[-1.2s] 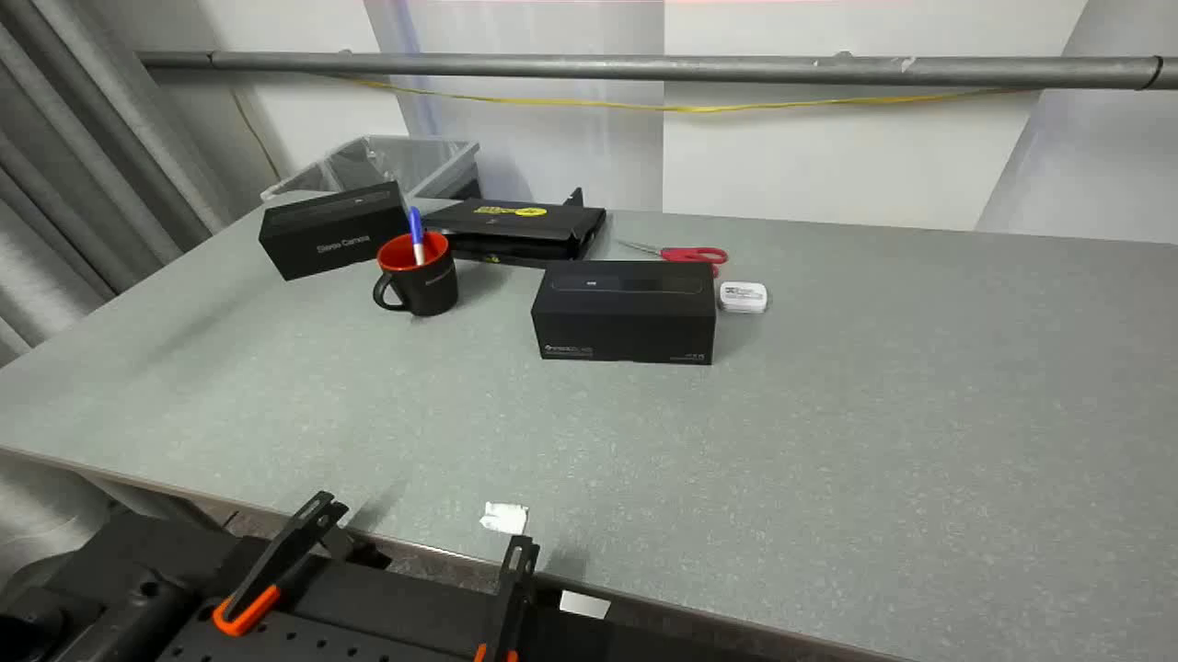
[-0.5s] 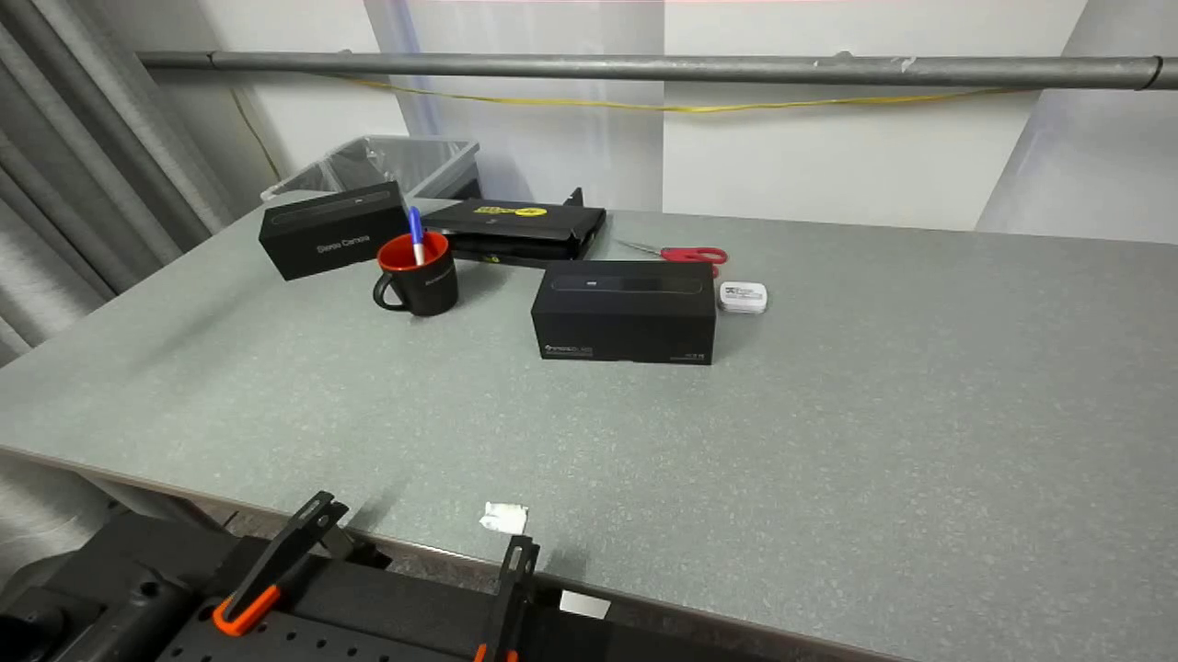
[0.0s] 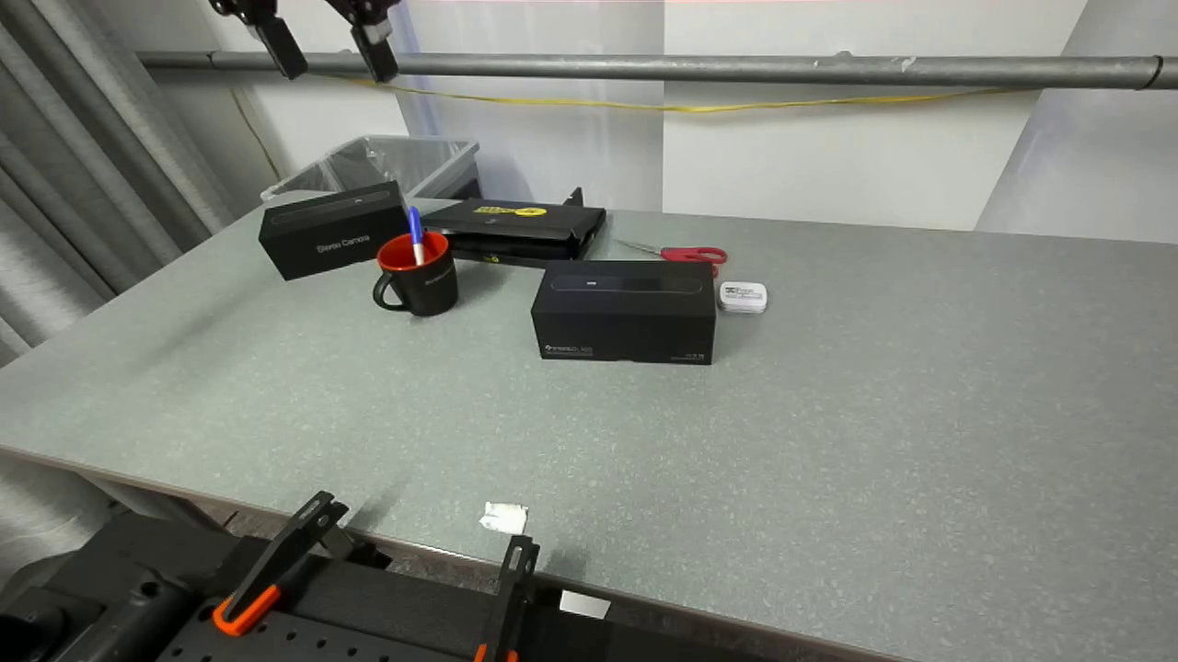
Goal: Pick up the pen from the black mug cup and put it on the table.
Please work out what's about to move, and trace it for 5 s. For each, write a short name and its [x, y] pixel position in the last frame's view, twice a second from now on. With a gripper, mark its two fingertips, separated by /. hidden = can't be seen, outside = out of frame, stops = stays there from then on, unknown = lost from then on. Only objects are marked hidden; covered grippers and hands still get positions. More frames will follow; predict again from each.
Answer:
white marker pen with blue cap: [420, 256] [420, 256] [420, 256] [420, 256] [420, 256] [420, 256] [420, 256] [420, 256] [416, 249] [393, 211] [391, 230]
gripper: [387, 74]/[304, 73] [383, 66]/[299, 67] [447, 166]/[376, 162] [447, 173]/[382, 169] [447, 176]/[382, 173] [450, 213]/[387, 216] [446, 212]/[384, 220] [432, 217]/[396, 222] [420, 215]/[411, 217] [404, 164]/[395, 165] [395, 171]/[384, 172]

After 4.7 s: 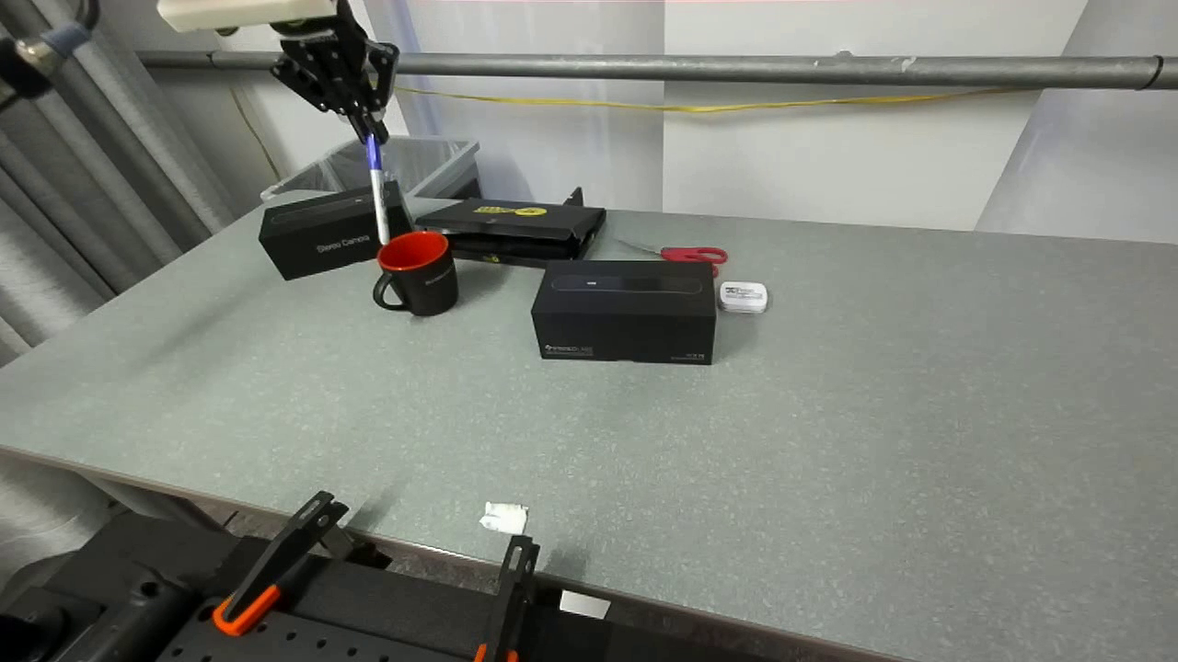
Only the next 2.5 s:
white marker pen with blue cap: [377, 186] [413, 268] [471, 328] [483, 326] [493, 330] [501, 333]
gripper: [384, 139]/[374, 140] [437, 224]/[427, 224] [498, 292]/[490, 291] [509, 286]/[498, 285] [525, 271]/[485, 265] [531, 259]/[476, 251]

